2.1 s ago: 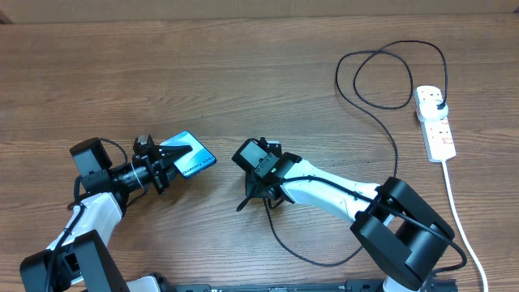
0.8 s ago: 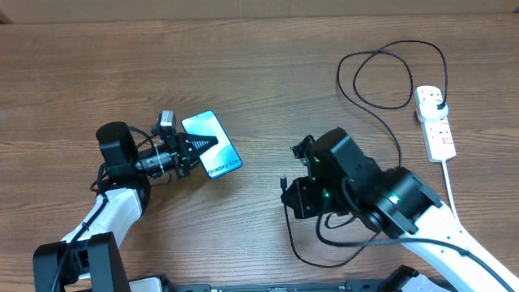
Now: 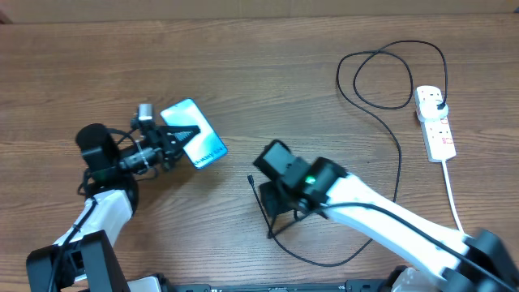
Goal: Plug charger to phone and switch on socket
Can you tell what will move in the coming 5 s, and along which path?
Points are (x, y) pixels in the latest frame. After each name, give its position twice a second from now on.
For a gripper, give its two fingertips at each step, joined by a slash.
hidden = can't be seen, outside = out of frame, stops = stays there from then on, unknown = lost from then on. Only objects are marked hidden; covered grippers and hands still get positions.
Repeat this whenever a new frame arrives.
blue Galaxy smartphone: (194, 134) (178, 135) (164, 136) (166, 139) (167, 140) (167, 140) (169, 139) (175, 137) (197, 131) (205, 130) (212, 133)
black charging cable connector: (251, 179) hidden hidden hidden hidden hidden hidden (237, 174) (230, 183) stops
robot's left gripper: (196, 130)/(196, 130) (166, 130)/(166, 130) (168, 132)/(168, 132) (170, 135)/(170, 135) (171, 137)/(171, 137) (171, 137)/(171, 137) (171, 137)/(171, 137) (180, 134)/(180, 133) (200, 127)/(200, 126) (208, 126)/(208, 126) (218, 130)/(217, 130)
robot's right gripper: (265, 201)/(283, 195) (243, 211)/(264, 199) (249, 209)/(268, 198) (253, 202)/(264, 196) (257, 208)/(269, 201) (259, 205)/(259, 205) (261, 209)/(261, 209) (250, 208)/(250, 208) (245, 218)/(245, 218) stops

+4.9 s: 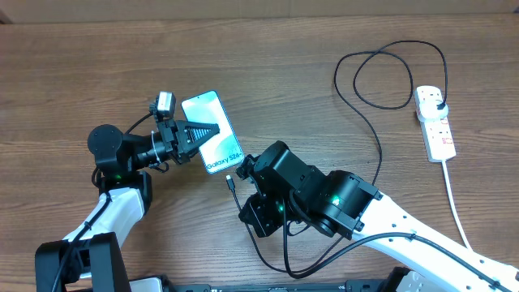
robot's left gripper: (217, 129)/(217, 129) (218, 133)/(218, 133) (218, 133)/(218, 133) (219, 135)/(219, 135) (222, 136)/(222, 136) stops

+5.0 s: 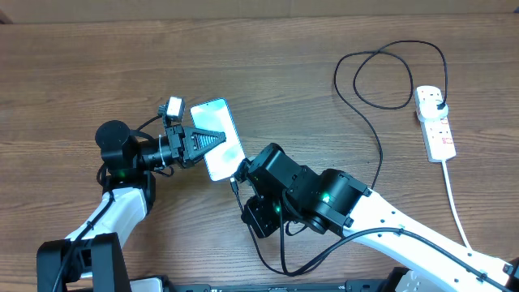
robot's right gripper: (246, 217)/(246, 217) (246, 217)/(246, 217) (245, 217)/(245, 217) (245, 216)/(245, 216) (245, 216)/(245, 216) (245, 217)/(245, 217) (246, 218)/(246, 218) (247, 218)/(247, 218) (246, 217)/(246, 217) (247, 215)/(247, 215) (242, 207)/(242, 207)

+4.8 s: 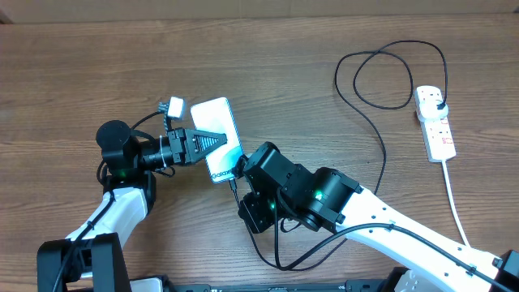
blue Galaxy smartphone: (218, 140) (218, 140) (218, 140) (218, 140) (219, 138) (228, 137) (246, 144) (260, 160) (263, 168) (260, 166) (263, 170)
black charging cable connector: (233, 184) (233, 184) (233, 184) (233, 183) (235, 182) (240, 183) (256, 190) (267, 202) (268, 207) stops
robot's left gripper: (225, 139)/(225, 139) (226, 141)/(226, 141) (225, 139)/(225, 139) (225, 138)/(225, 138) (225, 137)/(225, 137) (238, 138)/(238, 138) (252, 144)/(252, 144) (280, 168)/(280, 168) (264, 161)/(266, 161) (264, 163)/(265, 163) (265, 173)/(269, 171)
robot's right gripper: (243, 212)/(243, 212) (242, 209)/(252, 203) (235, 206)/(249, 197) (234, 199)/(240, 195) (233, 194)/(233, 194) (240, 194)/(241, 194) (247, 200)/(273, 185) (287, 198)/(329, 176) (288, 190)/(332, 170) (285, 187)/(330, 168) (277, 186)/(321, 168)

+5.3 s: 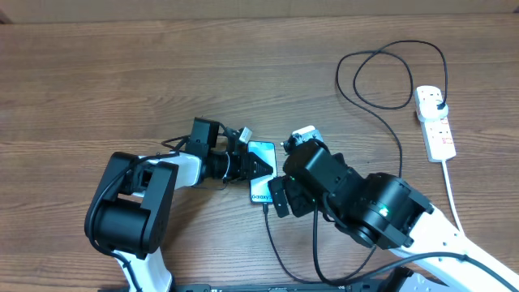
robot's left gripper: (264, 174)/(271, 171) (259, 177)/(271, 171) (254, 177)/(272, 168) (244, 175)/(269, 164) (242, 163)/(268, 157) (227, 163)/(258, 157) (197, 146)/(236, 144) (150, 170)/(197, 165) (151, 170)/(198, 165) (156, 170)/(202, 166) (156, 170)/(201, 166)
robot's right gripper: (273, 187)/(316, 169) (269, 184)/(312, 166) (269, 183)/(312, 165) (264, 181)/(307, 163) (238, 187)/(278, 168) (238, 184)/(255, 175) (275, 179)/(275, 179) (374, 140)/(374, 140) (450, 134)/(450, 134) (465, 107)/(465, 107) (453, 120)/(453, 120)

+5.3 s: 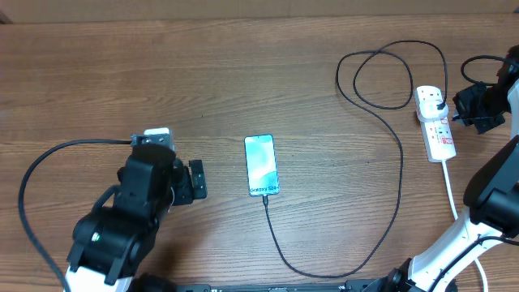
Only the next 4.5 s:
robot's left gripper: (149, 170)/(196, 165) (140, 173)/(189, 168) (140, 174)/(189, 168) (140, 174)/(189, 168) (140, 174)/(189, 168) (123, 177)/(171, 166) (93, 199)/(144, 184) (82, 205)/(132, 185) (74, 238)/(125, 219) (80, 266)/(130, 246)
robot's right gripper: (456, 119)/(456, 119) (456, 116)/(456, 116) (448, 119)/(448, 119) (448, 117)/(448, 117) (442, 122)/(442, 122) (449, 119)/(449, 119) (512, 79)/(512, 79) outside outside outside

